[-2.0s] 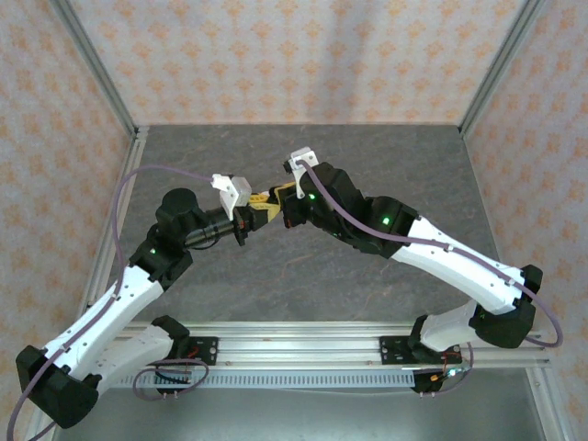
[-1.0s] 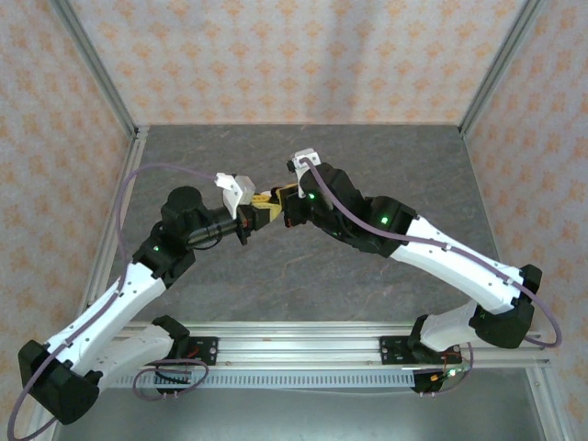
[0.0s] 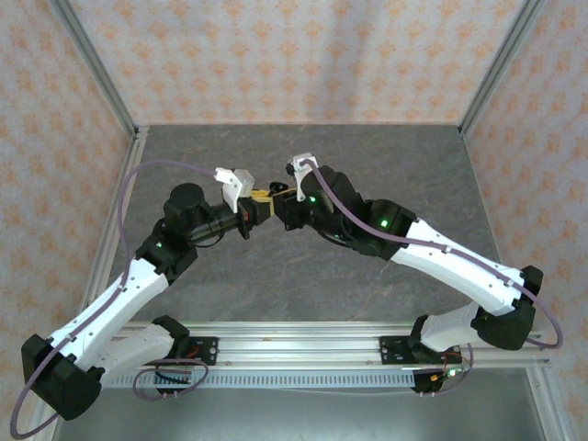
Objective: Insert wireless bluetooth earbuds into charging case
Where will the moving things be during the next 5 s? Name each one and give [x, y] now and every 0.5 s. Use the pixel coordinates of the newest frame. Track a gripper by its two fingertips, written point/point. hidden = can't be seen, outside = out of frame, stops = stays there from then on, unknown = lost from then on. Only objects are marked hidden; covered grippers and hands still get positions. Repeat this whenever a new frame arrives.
black earbud charging case: [278, 191] [280, 191] [277, 189] [275, 194] [273, 208] [272, 217] [271, 219] stops
small black earbud: hidden hidden hidden hidden hidden hidden [312, 257] hidden [326, 262] stops
robot's left gripper: [276, 196]/[277, 197] [277, 195]/[278, 197] [276, 194]/[277, 196] [275, 195]/[276, 197] [266, 213]/[267, 215] [270, 220]/[272, 221] [267, 221]/[269, 223] stops
robot's right gripper: [272, 203]/[277, 200] [272, 201]/[277, 198] [275, 193]/[279, 191] [280, 191]/[283, 189] [318, 212]/[321, 212] [309, 258]/[315, 258] [310, 245]/[320, 245] [294, 265]/[300, 264] [309, 263]/[315, 262] [316, 246]/[320, 246] [320, 254]/[322, 254]

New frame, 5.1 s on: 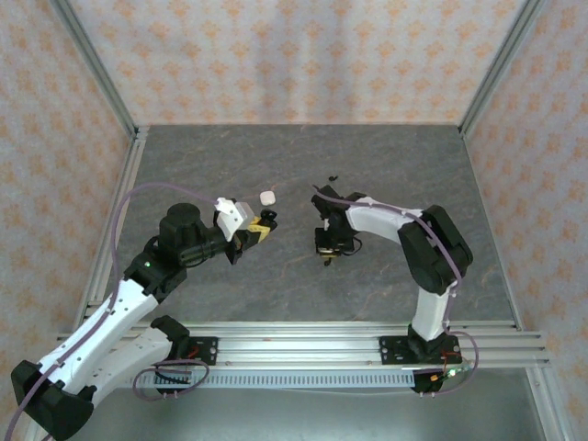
black earbud charging case: [267, 220] [266, 220] [265, 220] [264, 221] [264, 222] [264, 223] [265, 213] [266, 195] [267, 177] [267, 162] [262, 154]
small black earbud: [327, 262] [335, 279] [335, 281] [334, 282] [334, 282] [334, 282] [327, 259] [316, 220] [304, 182] [286, 159] [271, 152]
robot's left gripper: [264, 223]/[265, 225] [262, 223]/[263, 225] [261, 223]/[262, 225] [260, 225]/[261, 227] [260, 226]/[261, 228] [260, 227]/[262, 229] [260, 227]/[262, 229] [256, 215]/[257, 216] [261, 186]/[263, 187] [264, 163]/[265, 165] [260, 158]/[262, 160]
robot's right gripper: [323, 258]/[325, 258] [335, 277]/[337, 277] [327, 270]/[335, 269] [329, 281]/[339, 274] [326, 286]/[334, 280] [326, 287]/[331, 283] [330, 283]/[332, 282] [324, 242]/[325, 241] [311, 175]/[311, 175] [278, 158]/[278, 159] [272, 146]/[273, 146]

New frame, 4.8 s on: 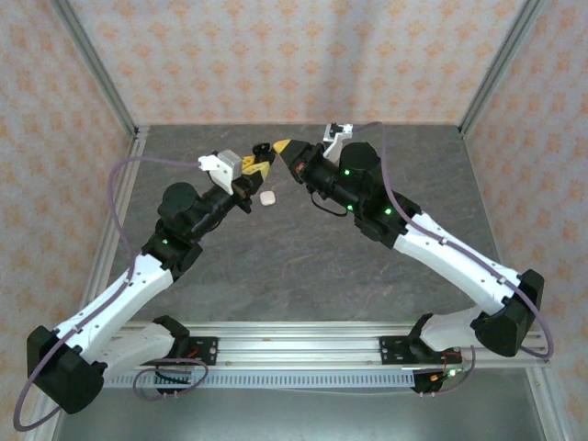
robot's right gripper: [275, 150]/[275, 150] [270, 146]/[270, 146] [268, 147]/[268, 148] [270, 154]/[271, 154] [269, 155]/[274, 160] [266, 161]/[273, 164] [281, 160]/[282, 161] [271, 164]/[272, 164] [267, 165]/[268, 165] [262, 166]/[263, 166] [262, 169]/[262, 169]

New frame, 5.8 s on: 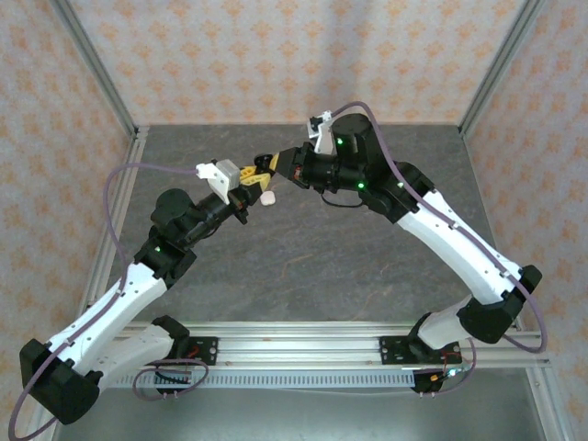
black earbud charging case: [265, 165] [268, 169] [273, 174] [277, 181] [278, 184] [279, 186] stops
small black earbud: [271, 171] [270, 173] [273, 178] [280, 182] hidden hidden [276, 188] hidden hidden hidden hidden
robot's left gripper: [262, 170]/[263, 172] [265, 174]/[267, 175] [270, 181]/[271, 183] [274, 186]/[275, 188] [275, 189]/[276, 191] [275, 190]/[276, 192] stops
robot's right gripper: [270, 169]/[270, 169] [269, 172]/[269, 172] [270, 178]/[273, 179] [280, 183]/[288, 183] [275, 186]/[282, 185] [275, 188]/[278, 187] [277, 189]/[279, 187] [275, 192]/[279, 187] [275, 192]/[286, 181] [281, 186]/[290, 181] [275, 195]/[283, 192]

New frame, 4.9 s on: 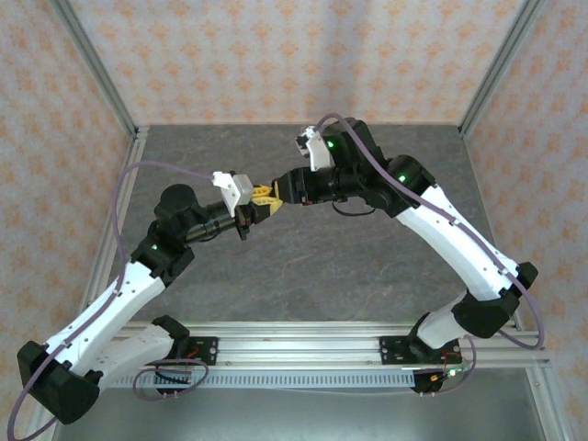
robot's right gripper: [275, 196]/[283, 191] [278, 192]/[282, 191] [294, 182]/[297, 180] [287, 184]/[290, 184] [285, 185]/[288, 185] [287, 182]/[290, 182] [285, 186]/[288, 186] stops

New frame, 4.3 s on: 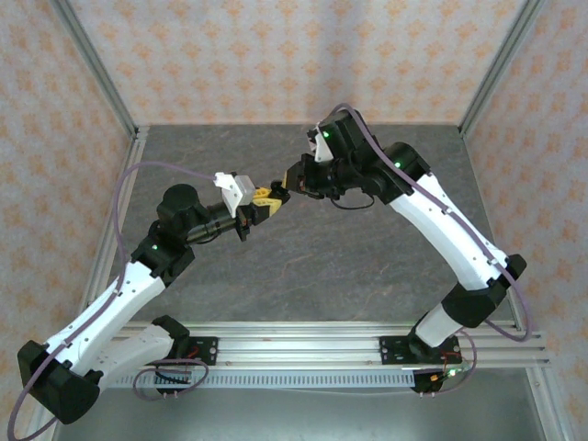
black earbud charging case: [279, 192] [280, 191] [280, 191] [280, 190] [281, 190] [282, 190] [282, 190] [280, 188] [279, 186] [282, 178] [280, 170]
robot's left gripper: [276, 195]/[277, 197] [276, 195]/[277, 197] [276, 194]/[277, 196] [275, 193]/[276, 195] [275, 193]/[277, 195] [276, 194]/[277, 196] [276, 193]/[277, 195] [276, 193]/[277, 195] [274, 191]/[275, 193] [278, 182]/[280, 184] [278, 171]/[280, 173]
robot's right gripper: [283, 189]/[286, 189] [286, 188]/[288, 188] [287, 187]/[288, 188] [287, 186]/[288, 186] [287, 188]/[288, 188] [285, 190]/[287, 190] [282, 191]/[292, 192] [290, 186]/[304, 188] [302, 171]/[313, 176] [284, 167]/[293, 174] [276, 170]/[284, 178]

